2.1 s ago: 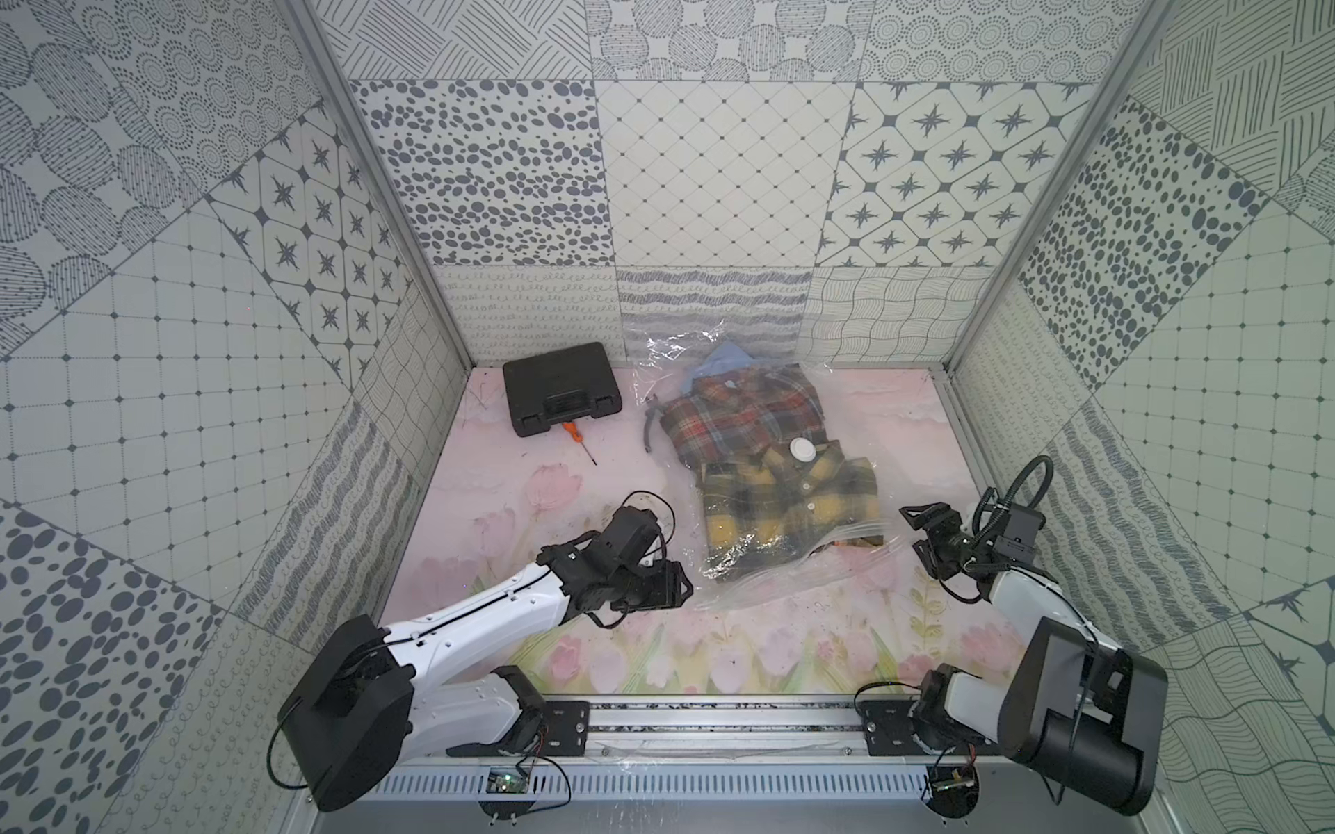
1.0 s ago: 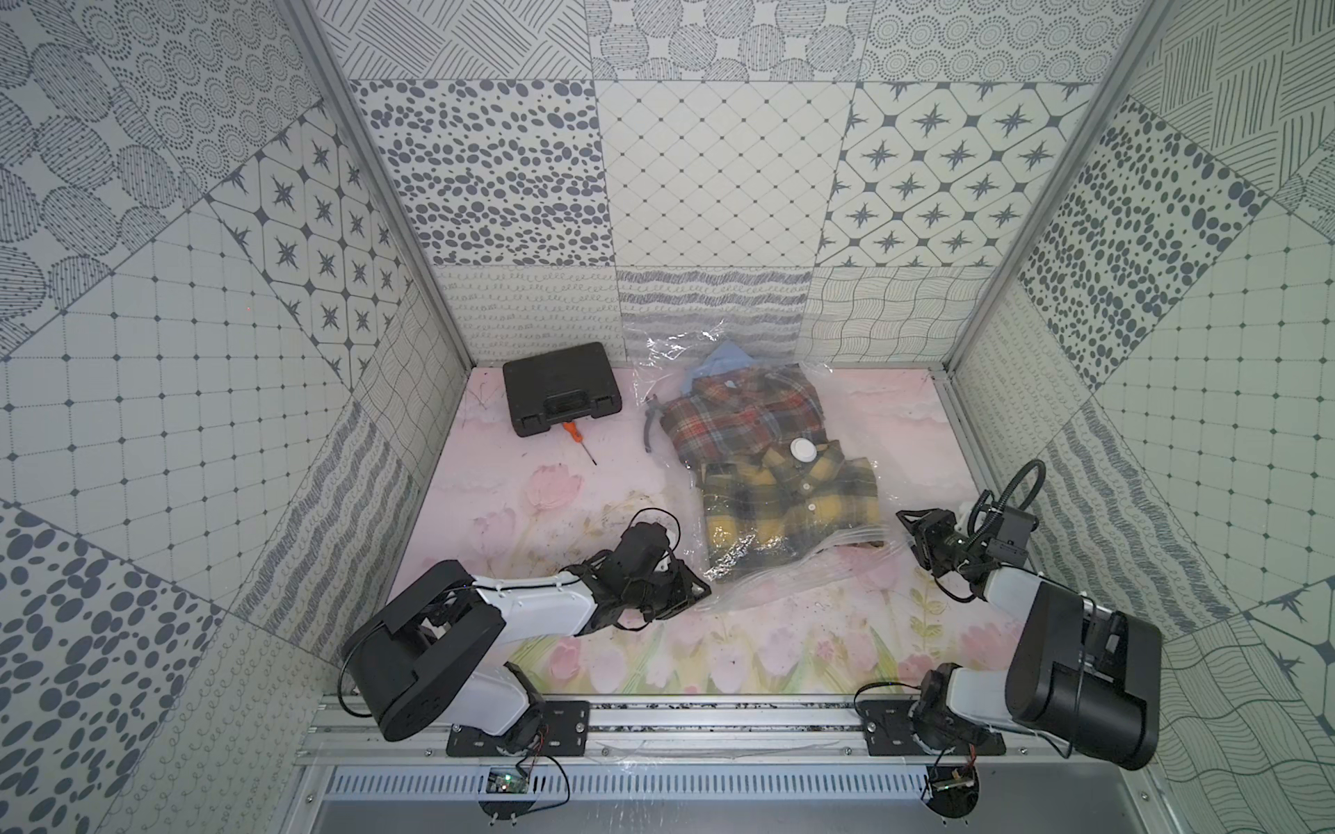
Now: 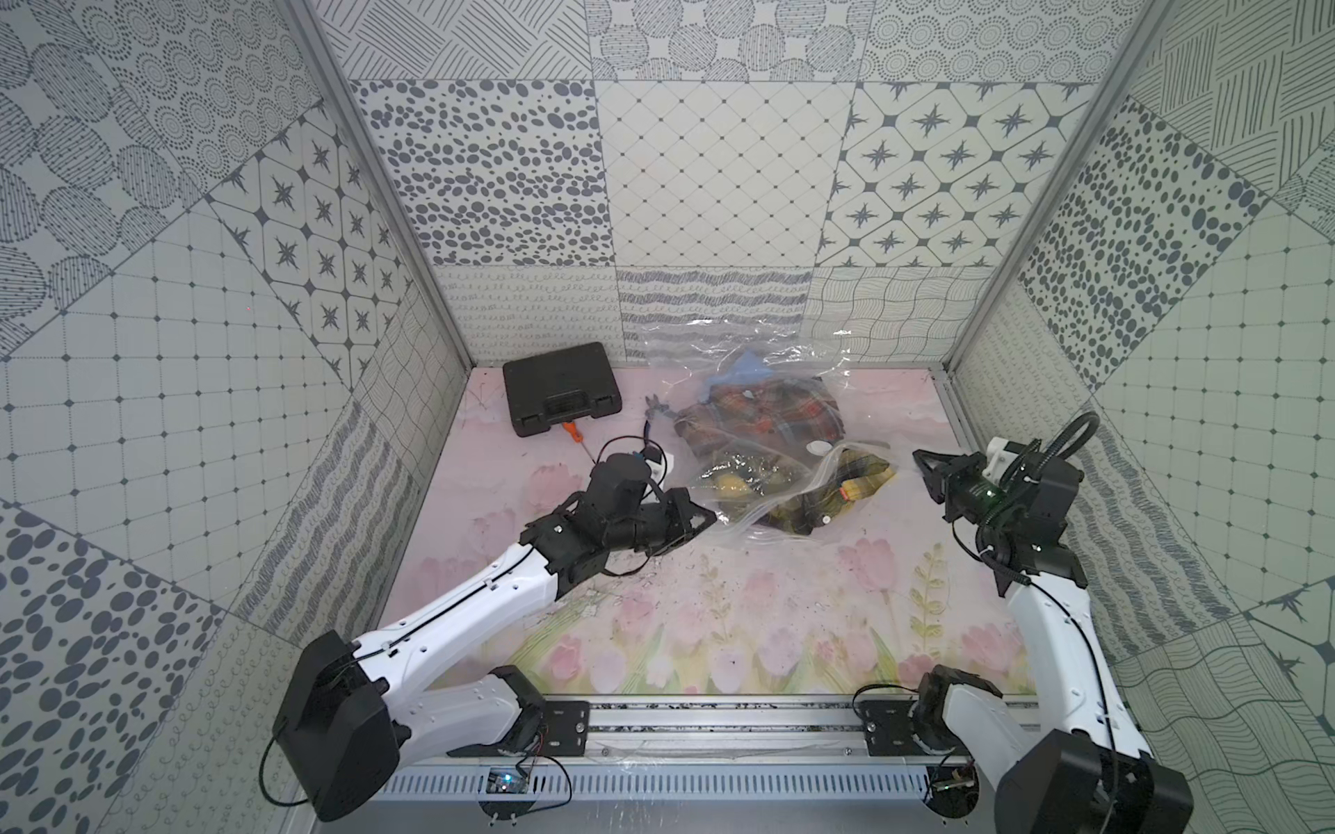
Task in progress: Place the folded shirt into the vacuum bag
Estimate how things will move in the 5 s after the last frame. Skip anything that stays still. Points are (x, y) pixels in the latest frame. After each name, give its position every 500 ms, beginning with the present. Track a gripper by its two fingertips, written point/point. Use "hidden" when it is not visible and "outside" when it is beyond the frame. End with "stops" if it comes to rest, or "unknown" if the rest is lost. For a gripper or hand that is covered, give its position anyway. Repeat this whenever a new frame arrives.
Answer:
clear vacuum bag with folded plaid shirts: (768, 438) (799, 394) (800, 402) (793, 464) (786, 518) (780, 546) (784, 536) (776, 496) stops
robot's left gripper: (713, 515)/(713, 515) (711, 366)/(712, 366) (707, 366)/(707, 366) (684, 462)/(690, 458) (676, 463)/(692, 458) (742, 537)/(757, 537) (731, 541)/(742, 540) (715, 482)/(727, 481) (733, 509)/(753, 514) (763, 538)/(785, 550) (798, 556)/(819, 586)
robot's right gripper: (916, 452)/(916, 454) (947, 359)/(946, 361) (944, 354)/(943, 356) (919, 432)/(919, 434) (953, 464)/(971, 492) (864, 506)/(886, 518) (821, 550)/(829, 557) (787, 494)/(796, 504) (854, 507)/(883, 532) (903, 557)/(940, 596) (889, 553)/(913, 593)

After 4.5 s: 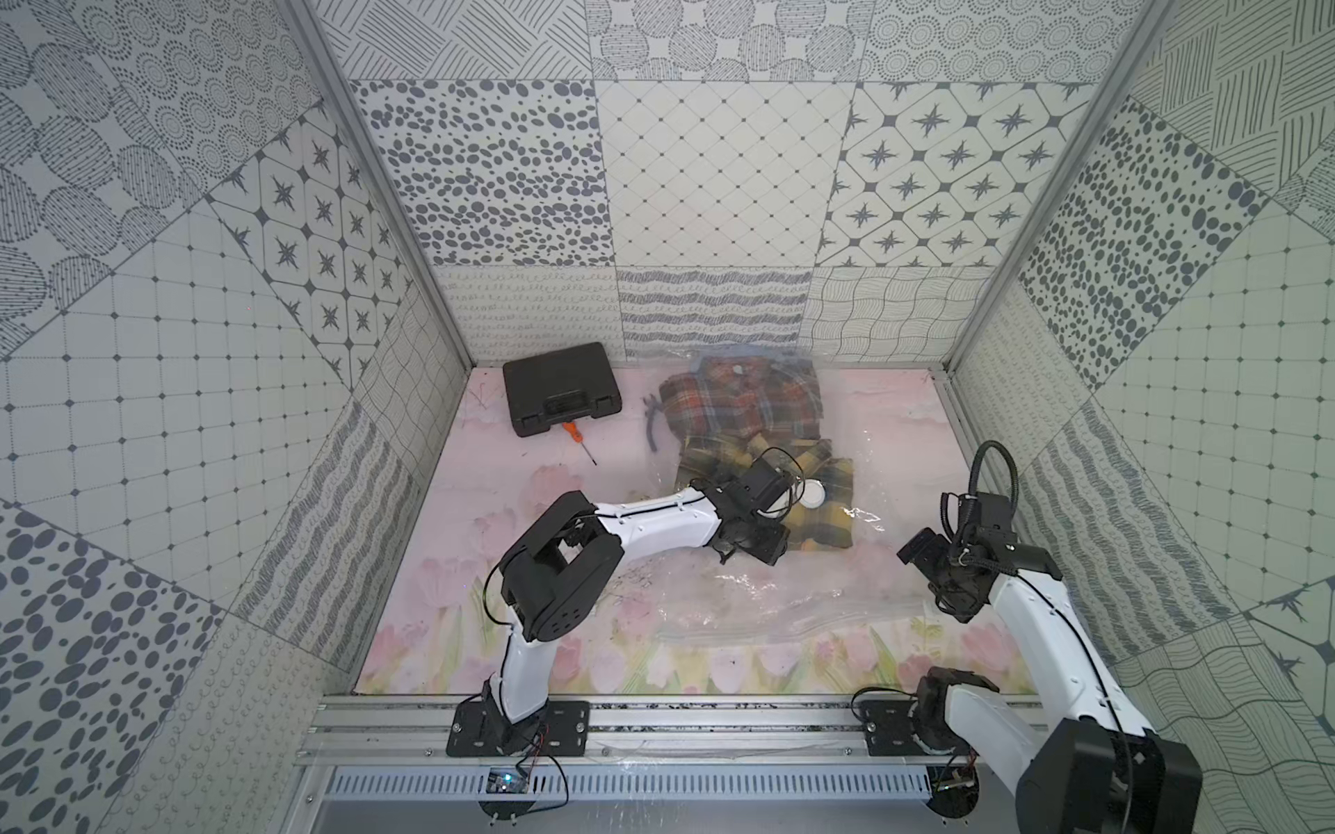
clear vacuum bag with folded plaid shirts: (776, 500) (776, 500) (776, 500) (775, 500) (766, 495) (734, 488) (719, 488) stops
robot's left gripper: (763, 538)/(785, 550) (798, 556)/(819, 586) (845, 590)/(860, 648) (857, 599)/(859, 629) (844, 573)/(844, 574) (778, 517)/(778, 518) (752, 500)/(752, 500) (759, 501)/(760, 501) stops
robot's right gripper: (903, 557)/(940, 596) (889, 553)/(913, 593) (892, 527)/(909, 564) (893, 517)/(910, 552) (902, 492)/(922, 521) (896, 472)/(924, 492) (833, 513)/(855, 500) (825, 495)/(836, 485) (834, 483)/(853, 470) (825, 475)/(830, 470) (824, 476)/(827, 473)

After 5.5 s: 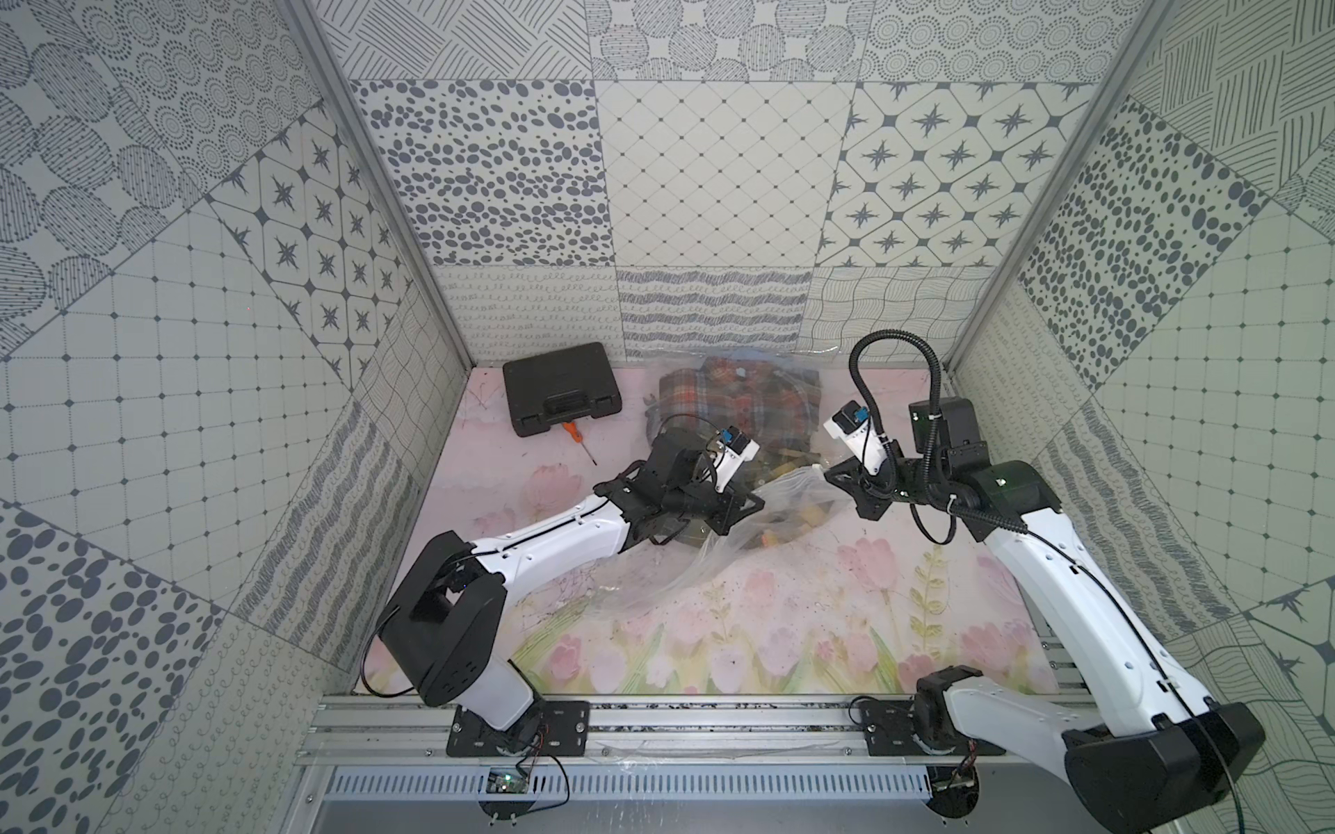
robot's left gripper: (762, 503)/(762, 504) (778, 457)/(794, 476) (819, 472)/(822, 493) (830, 484)/(830, 494) (824, 490)/(824, 500) (824, 489)/(823, 502) (828, 487)/(828, 490) (815, 484)/(815, 487) (801, 494)/(802, 497) stops

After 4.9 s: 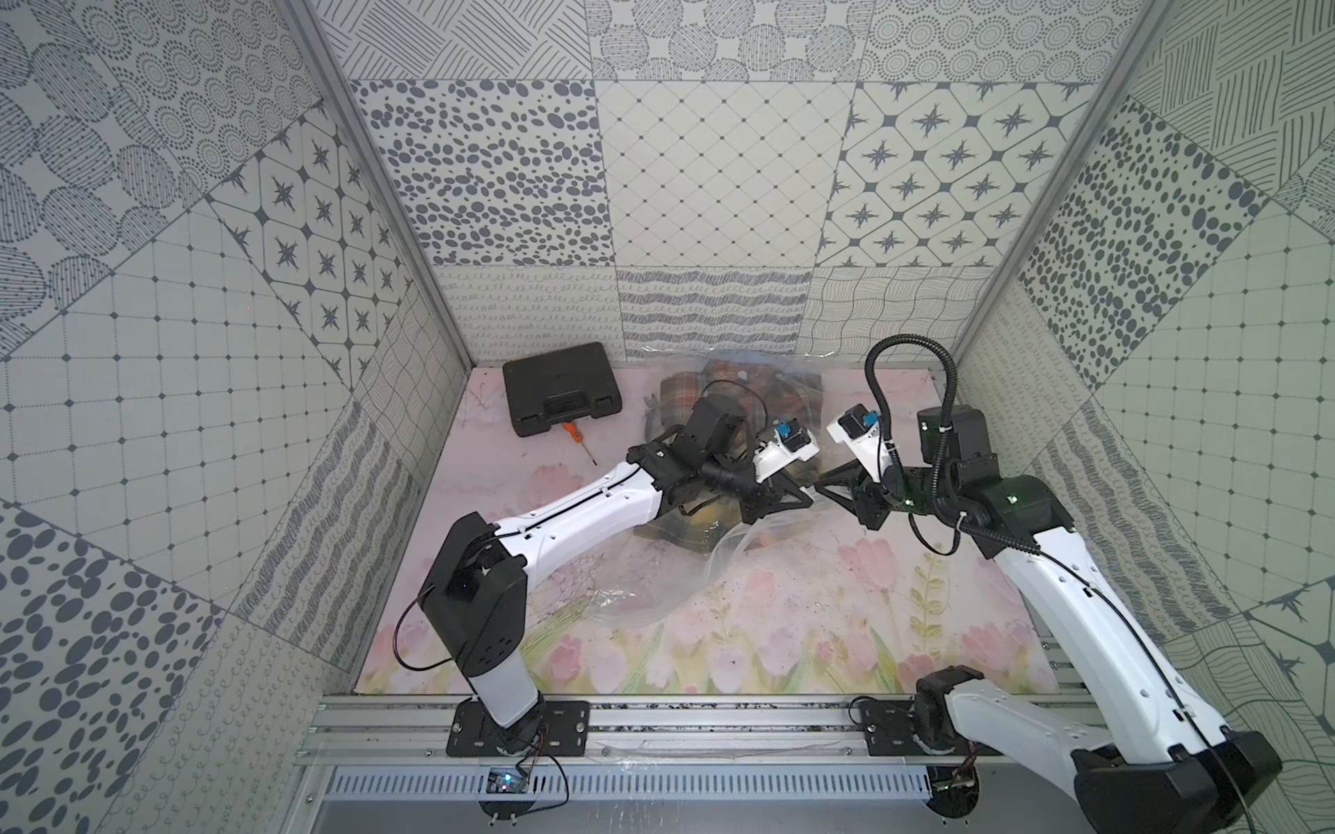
robot's left gripper: (810, 498)/(811, 502) (806, 494)/(807, 497) (795, 494)/(796, 498) (778, 497)/(784, 512) (787, 487)/(797, 509) (798, 481)/(801, 487) (794, 481)/(796, 486) (781, 484)/(782, 487) (762, 486)/(764, 490) (757, 478)/(759, 482) (768, 474)/(770, 477)
robot's right gripper: (814, 487)/(818, 483) (814, 492)/(814, 492) (821, 489)/(821, 489) (824, 485)/(824, 484) (823, 483)/(823, 483) (823, 482)/(823, 482) (828, 480)/(828, 480) (839, 472)/(839, 472) (855, 461)/(855, 461) (849, 460)/(849, 460) (826, 459)/(847, 436)

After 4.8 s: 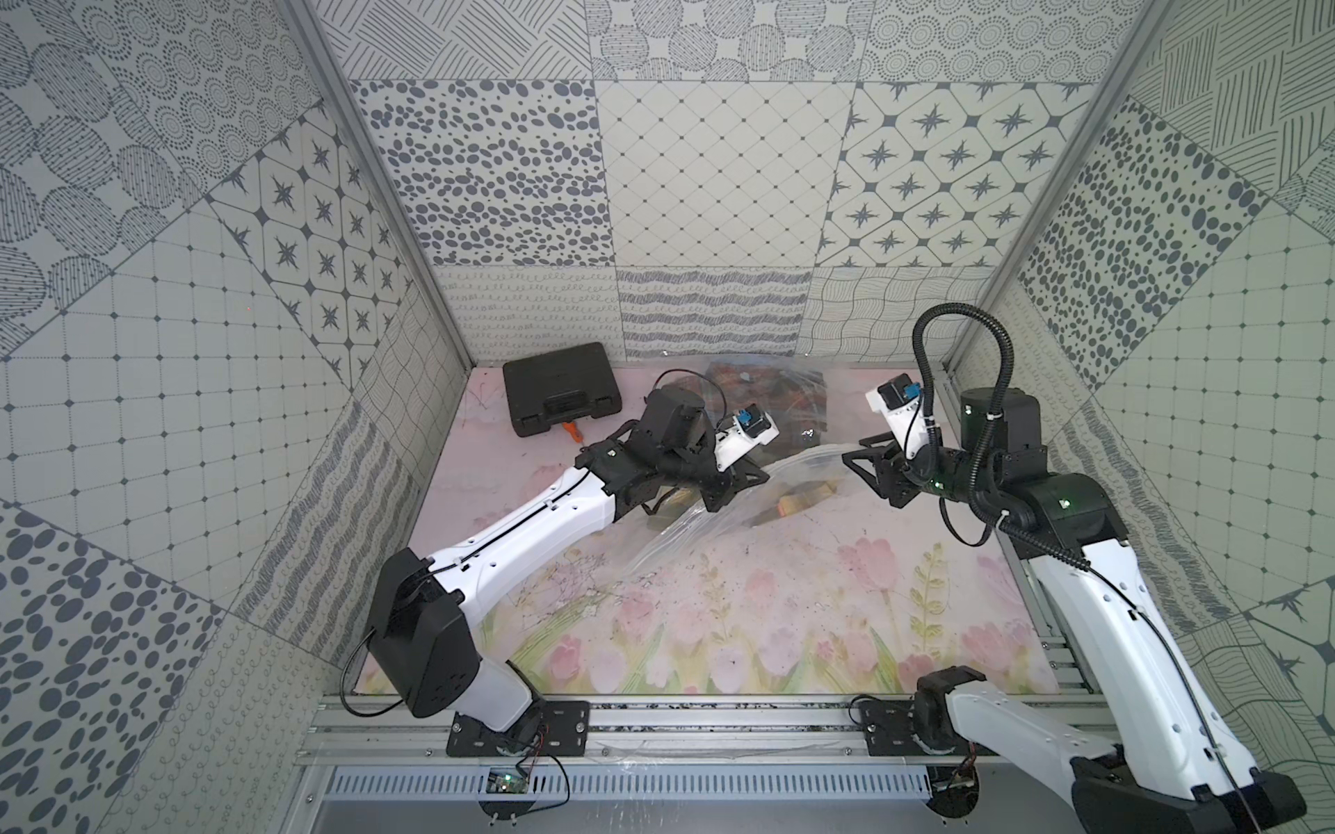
clear vacuum bag with folded plaid shirts: (724, 473) (720, 473) (720, 473) (720, 473) (722, 471) (724, 468) (726, 465) (732, 458) (736, 453) stops
robot's left gripper: (765, 473)/(767, 477) (770, 481)/(772, 484) (769, 488)/(770, 491) (768, 488)/(769, 491) (767, 487)/(768, 490) (758, 482)/(759, 486) (740, 487)/(742, 490) stops
robot's right gripper: (842, 458)/(857, 447) (808, 456)/(828, 427) (792, 481)/(807, 454) (795, 499)/(807, 475) (803, 478)/(803, 477) (815, 474)/(815, 474) (827, 466)/(827, 466) (814, 477)/(814, 477) (777, 483)/(788, 461) (763, 482)/(765, 478) (770, 483)/(770, 483)

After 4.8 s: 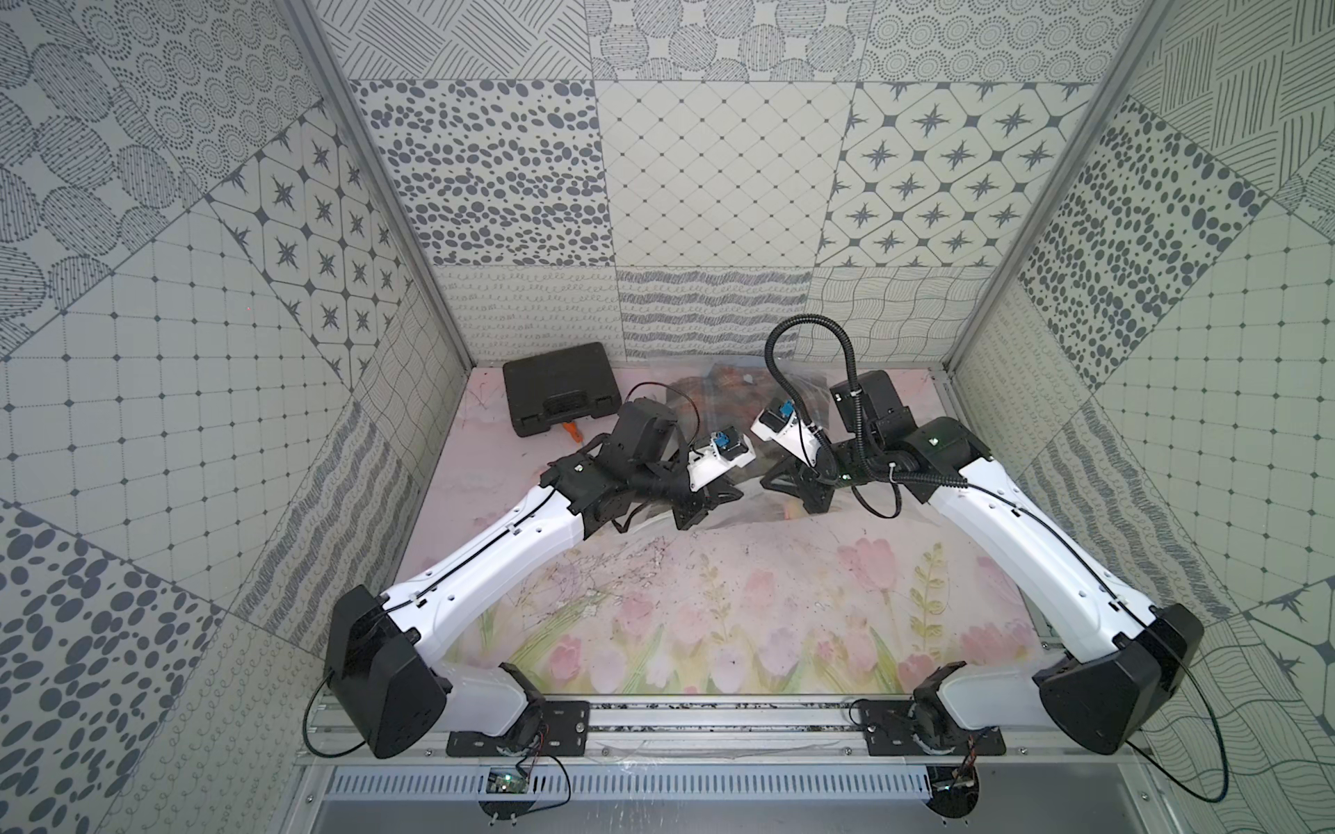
clear vacuum bag with folded plaid shirts: (738, 450) (748, 449) (753, 448) (753, 448) (753, 448) (753, 448) (755, 448) (759, 448) (759, 446) (761, 455) (770, 502)
robot's left gripper: (737, 490)/(738, 494) (732, 486)/(734, 490) (718, 484)/(720, 487) (720, 494)/(722, 498) (722, 496)/(723, 499) (723, 495)/(724, 498) (717, 483)/(718, 486) (698, 480)/(700, 483) (683, 476)/(685, 479) (678, 491)/(680, 494) (694, 526)/(703, 545)
robot's right gripper: (765, 483)/(765, 482) (785, 476)/(785, 475) (799, 468)/(799, 468) (775, 485)/(783, 472) (749, 489)/(755, 476) (746, 491)/(747, 489) (758, 481)/(758, 480) (776, 469)/(776, 469) (783, 465)/(783, 465) (786, 465)/(797, 457) (824, 474)/(842, 474)

